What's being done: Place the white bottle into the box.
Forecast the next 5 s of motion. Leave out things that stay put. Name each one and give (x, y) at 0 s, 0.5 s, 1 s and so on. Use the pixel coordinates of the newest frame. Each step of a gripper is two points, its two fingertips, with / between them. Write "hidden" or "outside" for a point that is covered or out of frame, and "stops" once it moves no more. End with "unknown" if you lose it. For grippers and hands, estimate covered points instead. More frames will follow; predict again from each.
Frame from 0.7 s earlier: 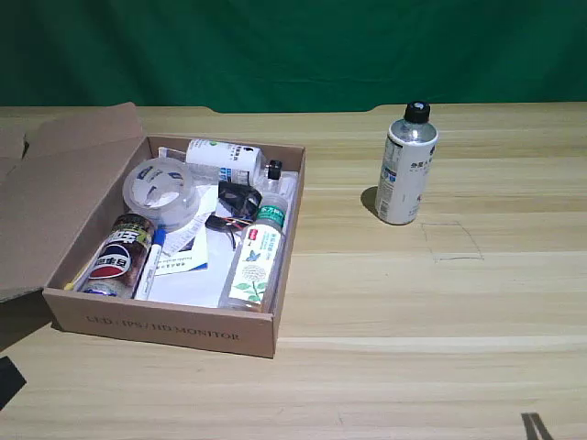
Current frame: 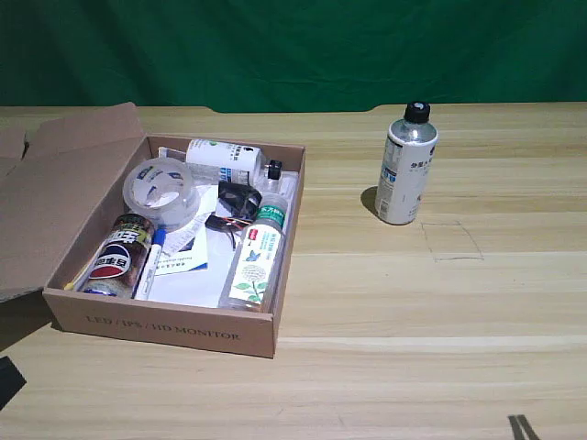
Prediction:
white bottle with black cap: (405, 168) (405, 168) (405, 168) (405, 168) (405, 168) (405, 168) (404, 166) (400, 162) (390, 159) (345, 139) (235, 146)
gripper: outside outside outside (491, 226)/(548, 220) (440, 171)/(489, 167) (400, 167)/(445, 163) (386, 167)/(428, 166) (379, 171)/(419, 170) (376, 174)/(409, 172) (344, 154)/(374, 150) (190, 175)/(223, 159)

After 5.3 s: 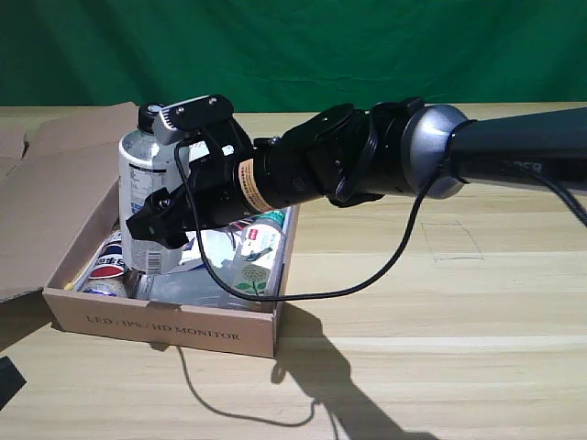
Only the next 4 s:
white bottle with black cap: (152, 195) (162, 221) (170, 240) stops
gripper: (136, 226)/(171, 204) (139, 212)/(185, 186) (194, 21)/(215, 14) outside outside outside outside outside outside

